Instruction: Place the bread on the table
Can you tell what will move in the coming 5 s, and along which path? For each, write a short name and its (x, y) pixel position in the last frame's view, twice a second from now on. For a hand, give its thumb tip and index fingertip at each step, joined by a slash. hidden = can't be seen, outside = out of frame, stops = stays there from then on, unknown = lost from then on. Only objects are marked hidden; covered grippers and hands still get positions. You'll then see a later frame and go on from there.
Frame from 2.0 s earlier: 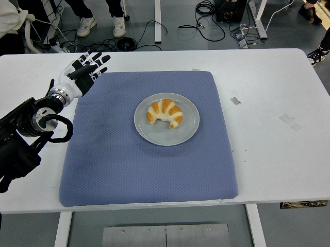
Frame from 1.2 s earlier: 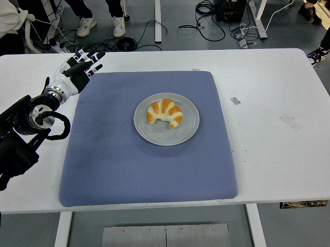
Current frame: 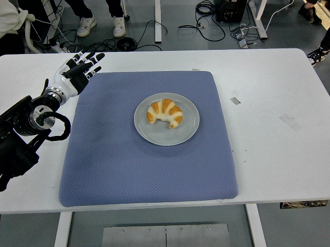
black and white robot hand: (92, 64)/(85, 50) (110, 62)/(104, 46) (139, 64)/(128, 33) (147, 73)/(142, 39) (146, 61)/(138, 28) (150, 81)/(150, 45) (155, 103)/(164, 66) (161, 115)/(175, 78) (164, 122)/(180, 90) (164, 123)/(178, 98) (163, 121)/(173, 106)

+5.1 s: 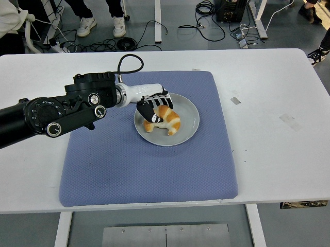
croissant bread: (162, 119) (159, 103) (129, 87) (109, 89) (98, 99) (98, 103) (103, 102) stops
black and white robot hand: (163, 121)/(172, 108) (160, 103)/(168, 93) (129, 87)/(137, 77) (110, 89)/(117, 78) (99, 99)/(106, 89) (98, 103)/(105, 93) (103, 102)/(110, 91) (104, 94)/(106, 57) (107, 70)/(100, 32) (113, 65)/(104, 28) (116, 57)/(104, 26)

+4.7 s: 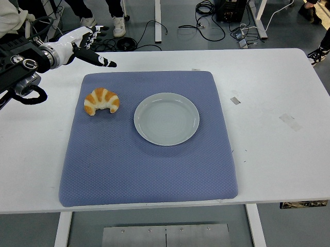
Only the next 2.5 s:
black and white robot hand: (117, 65)/(108, 28) (115, 52)/(102, 26) (103, 48)/(96, 27) (92, 51)/(89, 33) (89, 55)/(85, 40) (89, 56)/(87, 40)

